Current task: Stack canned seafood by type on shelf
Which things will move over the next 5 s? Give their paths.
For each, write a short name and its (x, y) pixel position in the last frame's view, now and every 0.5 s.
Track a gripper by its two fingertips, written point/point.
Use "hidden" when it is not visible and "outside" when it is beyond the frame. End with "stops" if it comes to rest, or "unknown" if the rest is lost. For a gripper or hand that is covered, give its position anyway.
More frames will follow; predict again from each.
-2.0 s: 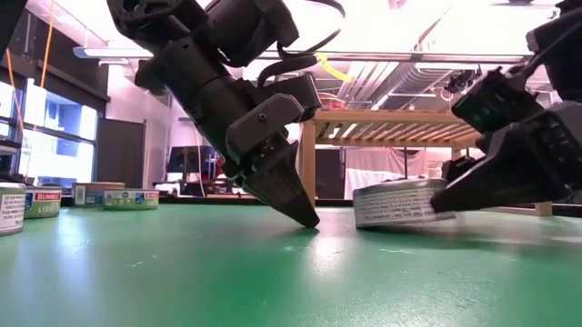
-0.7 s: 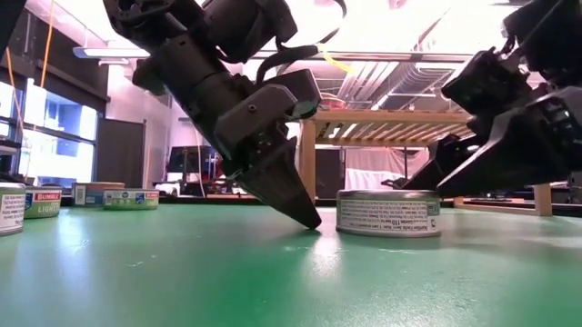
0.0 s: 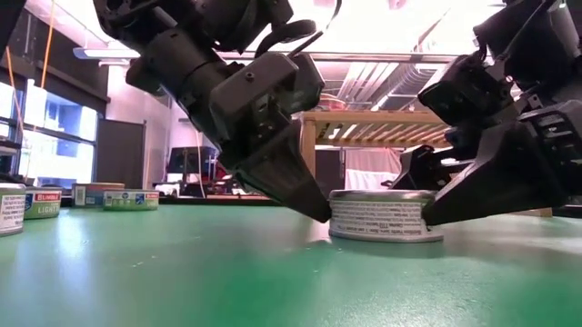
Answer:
green and white tuna can: (386, 216) (380, 213) (375, 209) (364, 211) (357, 212) (351, 212) (351, 212) (361, 212) (364, 210) (372, 203) (381, 177)
robot's left gripper: (338, 213)/(338, 213) (329, 231)/(329, 231) (319, 223)/(319, 223) (291, 230)/(291, 230) (257, 223)/(257, 223) (261, 219)/(261, 219) (290, 211)/(290, 211) (302, 207)/(302, 207) (331, 225)/(331, 225) (347, 210)/(347, 210) (266, 229)/(266, 229)
robot's right gripper: (402, 215)/(365, 212) (385, 212)/(355, 216) (404, 208)/(374, 218) (430, 177)/(405, 184) (406, 157)/(375, 167) (401, 161)/(364, 176) (378, 188)/(350, 195) (398, 211)/(375, 211) (366, 224)/(354, 220) (354, 208)/(349, 217) (396, 184)/(381, 201)

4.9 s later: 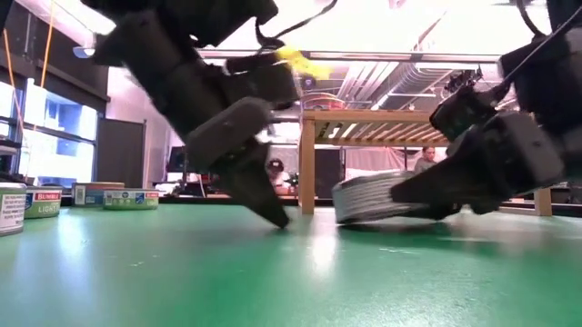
green and white tuna can: (379, 198) (386, 92) (408, 69) (424, 87) (431, 95) (438, 104) (442, 106) (445, 107) hidden hidden hidden
robot's left gripper: (280, 230)/(280, 230) (259, 225)/(259, 225) (269, 208)/(269, 208) (291, 200)/(291, 200) (295, 197)/(295, 197) stops
robot's right gripper: (390, 198)/(376, 213) (396, 72)/(385, 104) (402, 59)/(420, 68) (421, 96)/(451, 97) (409, 121)/(437, 123) (406, 131)/(433, 132) (414, 126)/(440, 125) (417, 128)/(442, 128) (419, 129)/(443, 129) (427, 133)/(452, 135) (431, 123)/(457, 124)

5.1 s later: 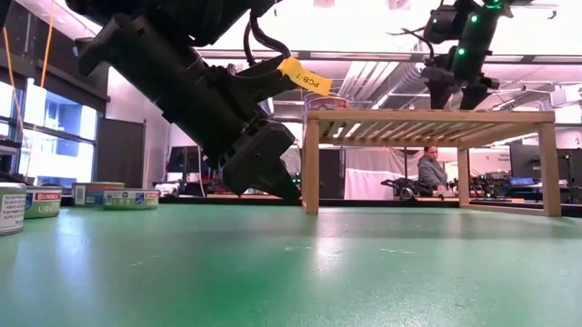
green and white tuna can: (5, 209) (5, 209) (5, 209) (5, 209) (5, 209) (5, 209) (5, 209) (5, 209) (5, 209) (41, 212) (162, 215)
robot's left gripper: (297, 195)/(297, 195) (297, 195)/(297, 195) (297, 196)/(297, 196) (297, 197)/(297, 197) (297, 197)/(297, 197) (298, 197)/(298, 197) (298, 197)/(298, 197) (303, 161)/(303, 161) (106, 75)/(106, 75) outside (256, 174)/(256, 174)
robot's right gripper: (432, 119)/(458, 120) (433, 115)/(455, 117) (428, 119)/(447, 120) (432, 109)/(453, 107) (407, 111)/(425, 115) (410, 114)/(428, 118) (402, 76)/(416, 84) (404, 42)/(402, 67) (392, 57)/(381, 88) (336, 78)/(335, 101) (374, 110)/(362, 130)

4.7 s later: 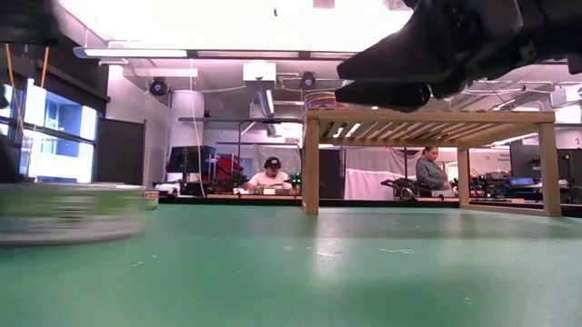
green and white tuna can: (65, 214) (227, 215) (326, 215) (332, 216) (333, 216) (330, 216) (330, 216) (333, 216) (333, 216) (367, 211) (387, 136)
robot's left gripper: (12, 202)/(12, 202) (333, 142)/(333, 142) (274, 169)/(274, 169) (269, 206)/(269, 206) (272, 203)/(272, 203) (273, 202)/(273, 202) (274, 209)/(274, 209) (290, 227)/(290, 227) (292, 223)/(292, 223) (278, 216)/(278, 216) (258, 231)/(258, 231)
robot's right gripper: (340, 73)/(337, 97) (426, 155)/(399, 168) (450, 210)/(418, 217) (412, 221)/(376, 219) (410, 241)/(381, 227) (373, 219)/(352, 212) (337, 217)/(326, 212) (333, 218)/(324, 220) (337, 219)/(323, 219) (381, 213)/(356, 218) (403, 132)/(380, 154)

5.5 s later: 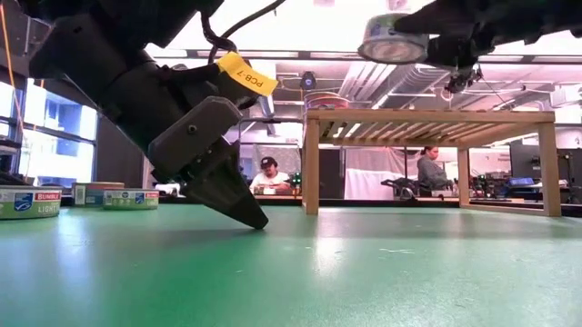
green and white tuna can: (395, 39) (420, 47) (426, 79) (431, 99) (435, 103) (438, 106) stops
robot's left gripper: (258, 228)/(258, 228) (258, 224)/(258, 224) (274, 208)/(274, 208) (274, 208)/(274, 208) (277, 204)/(277, 204) stops
robot's right gripper: (395, 29)/(397, 56) (409, 44)/(430, 50) (413, 87)/(436, 92) (417, 108)/(440, 112) (415, 109)/(438, 114) (416, 111)/(439, 116) (413, 109)/(436, 115) (414, 109)/(437, 114) (411, 114)/(434, 119) (413, 110)/(435, 114) (416, 114)/(438, 117)

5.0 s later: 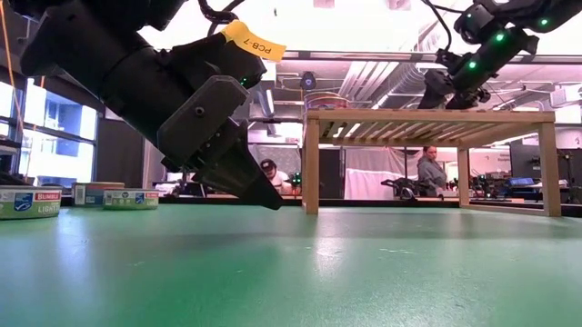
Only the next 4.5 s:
robot's left gripper: (278, 203)/(278, 203) (296, 187)/(296, 187) (298, 187)/(298, 187) stops
robot's right gripper: (416, 114)/(438, 117) (421, 115)/(443, 118) (424, 107)/(446, 110) (429, 89)/(451, 94) (425, 45)/(437, 66) (387, 77)/(402, 82) (388, 108)/(391, 107) (396, 122)/(396, 122) (409, 123)/(409, 123) (422, 123)/(422, 123)

